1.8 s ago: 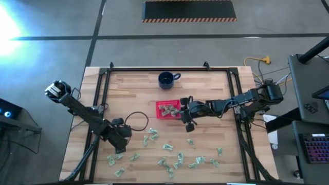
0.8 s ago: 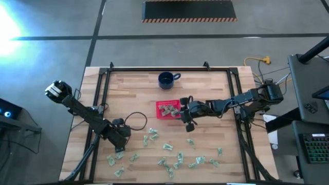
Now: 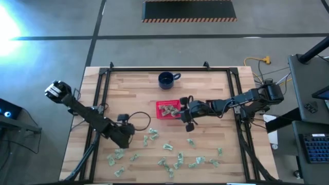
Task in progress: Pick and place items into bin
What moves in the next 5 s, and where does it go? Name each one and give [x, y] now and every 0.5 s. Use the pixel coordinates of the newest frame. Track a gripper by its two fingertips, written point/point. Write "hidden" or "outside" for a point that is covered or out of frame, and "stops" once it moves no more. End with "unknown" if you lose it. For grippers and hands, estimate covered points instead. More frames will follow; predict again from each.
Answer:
crumpled green banknote: hidden [151, 116] [162, 111] [166, 109] stops
crumpled green banknote: [190, 142] [190, 142] [190, 142] [190, 142] [190, 142] [190, 142] [190, 141] [190, 140] [189, 134] [184, 112] [176, 103]
robot's left gripper: [134, 131]/[134, 131] [155, 114]/[155, 114] [164, 107]/[164, 107] [167, 106]/[167, 108] [166, 105]/[166, 110] [165, 106]/[165, 111] [165, 106]/[165, 111] [165, 106]/[165, 111] [165, 106]/[165, 110] [159, 108]/[159, 114] [152, 119]/[152, 124]
robot's right gripper: [174, 118]/[174, 115] [174, 117]/[174, 115] [175, 117]/[175, 115] [179, 118]/[179, 115] [187, 133]/[186, 129] [192, 139]/[192, 137] [192, 144]/[193, 140] [192, 143]/[193, 139] [190, 135]/[190, 135] [183, 112]/[183, 112] [177, 105]/[177, 105]

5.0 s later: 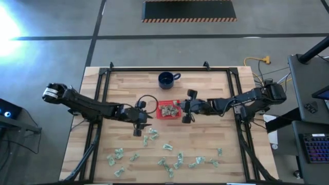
crumpled green banknote: [153, 131] [153, 131] [153, 131] [153, 131] [152, 131] [156, 125] [162, 115] [164, 108] stops
robot's left gripper: [152, 119]/[152, 124] [151, 121]/[150, 126] [152, 128]/[151, 133] [152, 128]/[152, 132] [152, 129]/[152, 131] [155, 121]/[155, 122] [162, 106]/[162, 107] [164, 105]/[165, 108] stops
robot's right gripper: [177, 105]/[177, 105] [176, 106]/[177, 103] [176, 111]/[176, 107] [176, 112]/[176, 108] [176, 111]/[176, 109] [176, 111]/[176, 109] [177, 111]/[177, 108] [179, 111]/[179, 109] [191, 128]/[191, 126] [212, 142]/[212, 140] [219, 151]/[220, 148]

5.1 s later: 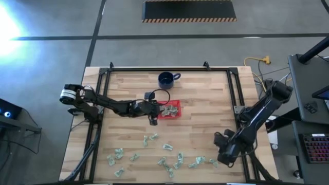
crumpled green banknote: hidden hidden hidden hidden hidden [197, 123] [181, 109] [175, 104] [174, 106] [175, 110] [174, 112]
robot's left gripper: [163, 105]/[164, 109] [163, 105]/[164, 109] [163, 105]/[164, 109] [163, 105]/[164, 109] [163, 105]/[164, 109] [161, 105]/[161, 110] [154, 110]/[154, 115] [150, 118]/[149, 123] [149, 124]/[148, 129] [152, 132]/[151, 137] [154, 134]/[153, 138]
robot's right gripper: [219, 152]/[220, 148] [219, 153]/[221, 148] [220, 152]/[222, 147] [221, 151]/[222, 148] [212, 143]/[212, 143] [196, 119]/[196, 119] [181, 108]/[181, 107] [173, 104]/[173, 104] [170, 106]/[171, 104] [172, 112]/[171, 108] [175, 117]/[174, 113]

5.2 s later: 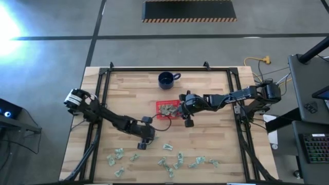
crumpled green banknote: [154, 137] [153, 133] [159, 120] [163, 111] stops
robot's left gripper: [154, 134]/[153, 139] [152, 133]/[152, 133] [158, 116]/[158, 116] [162, 109]/[162, 110] [162, 107]/[163, 112] [161, 125]/[159, 130] [149, 122]/[147, 128] [142, 131]/[141, 136] [144, 138]/[143, 142] [147, 139]/[145, 143] [145, 137]/[144, 141]
robot's right gripper: [175, 116]/[174, 113] [175, 117]/[175, 114] [177, 116]/[177, 114] [178, 118]/[178, 116] [180, 119]/[179, 117] [183, 127]/[182, 125] stops

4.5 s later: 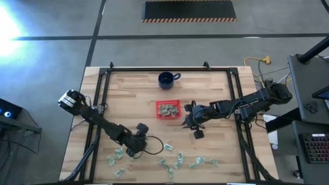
crumpled green banknote: hidden hidden hidden [159, 118] [168, 107] stops
crumpled green banknote: [168, 147] [168, 147] [168, 147] [168, 147] [168, 147] [168, 147] [168, 147] [168, 147] [167, 147] [167, 146] [169, 128]
robot's left gripper: [147, 139]/[145, 143] [145, 137]/[144, 141] [146, 136]/[146, 136] [163, 117]/[163, 117] [166, 106]/[166, 106] [166, 105]/[166, 110] [158, 116]/[158, 121] [148, 123]/[147, 128] [145, 126]/[145, 131] stops
robot's right gripper: [182, 128]/[182, 126] [182, 128]/[182, 126] [182, 128]/[182, 126] [182, 128]/[182, 126] [182, 128]/[182, 126] [182, 130]/[181, 128] [175, 143]/[174, 141] [169, 149]/[167, 144] [170, 150]/[168, 145] [170, 148]/[169, 146] [170, 136]/[170, 136]

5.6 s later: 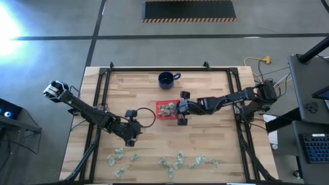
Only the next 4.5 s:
robot's left gripper: [143, 127]/[142, 132] [142, 128]/[142, 133] [134, 139]/[134, 143] [124, 149]/[124, 153] [120, 146]/[121, 151] [117, 147]/[119, 152] [117, 147]/[119, 152] [118, 147]/[119, 152] [117, 148]/[117, 148] [129, 135]/[129, 135]
robot's right gripper: [174, 108]/[174, 108] [173, 108]/[173, 104] [174, 114]/[173, 109] [174, 117]/[173, 112] stops

